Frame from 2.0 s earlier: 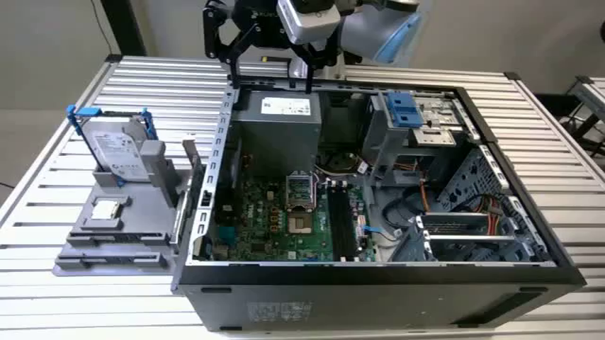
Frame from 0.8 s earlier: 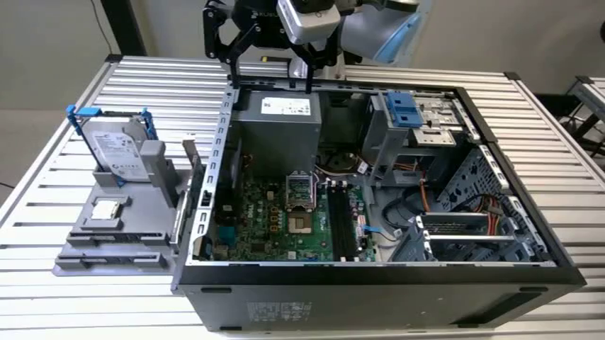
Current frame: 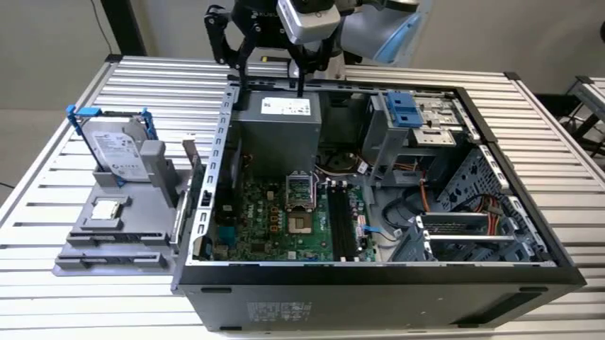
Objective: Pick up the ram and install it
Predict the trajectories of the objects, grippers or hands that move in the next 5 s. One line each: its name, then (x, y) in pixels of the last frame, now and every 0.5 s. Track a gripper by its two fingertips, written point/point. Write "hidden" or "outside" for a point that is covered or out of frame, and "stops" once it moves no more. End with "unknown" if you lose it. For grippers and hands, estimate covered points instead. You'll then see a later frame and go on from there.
gripper: (274, 96)/(274, 96) (274, 96)/(274, 96) (274, 96)/(274, 96) (273, 96)/(273, 96) (267, 96)/(267, 96) (260, 95)/(260, 95) (252, 95)/(252, 95) (246, 95)/(246, 95) (239, 94)/(239, 94) (232, 94)/(232, 94) (225, 94)/(225, 94)

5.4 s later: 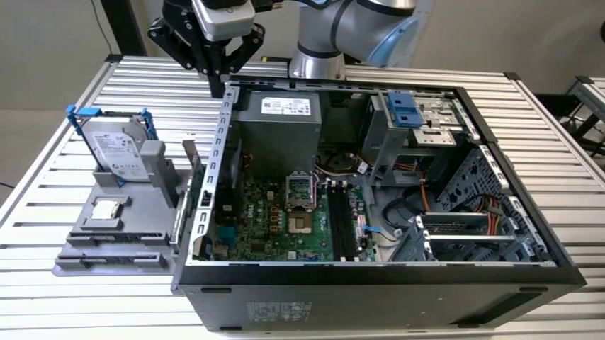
gripper: (219, 94)/(219, 94) (212, 93)/(212, 93) (206, 93)/(206, 93) (199, 93)/(199, 93) (192, 93)/(192, 93) (183, 92)/(183, 92) (175, 92)/(175, 92) (166, 91)/(166, 91) (158, 91)/(158, 91) (148, 91)/(148, 91) (139, 90)/(139, 90)

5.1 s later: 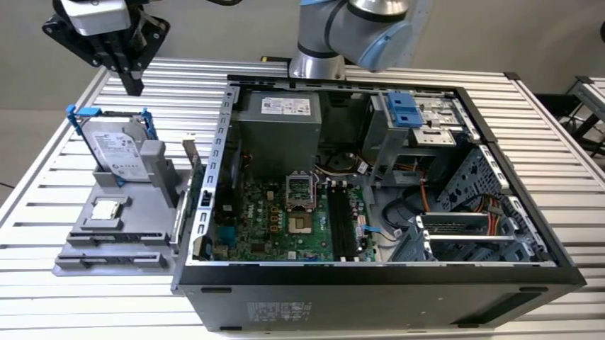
gripper: (138, 90)/(138, 90) (129, 90)/(129, 90) (118, 89)/(118, 89) (108, 89)/(108, 89) (98, 88)/(98, 88) (90, 88)/(90, 88) (89, 88)/(89, 88) (88, 89)/(88, 89) (85, 93)/(85, 93) (81, 98)/(81, 98) (79, 103)/(79, 103)

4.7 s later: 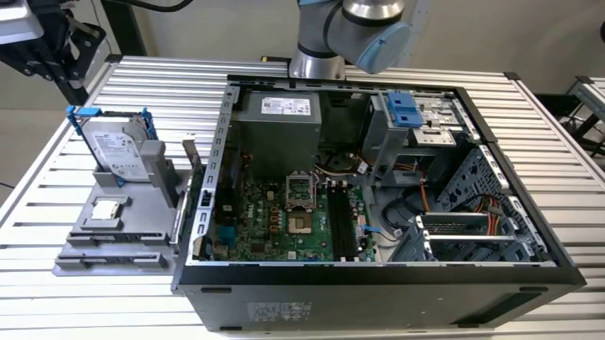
gripper: (80, 100)/(80, 100) (77, 105)/(77, 105) (73, 111)/(73, 111) (69, 118)/(69, 118) (65, 124)/(65, 124) (60, 132)/(60, 132) (56, 139)/(56, 139) (52, 146)/(52, 146) stops

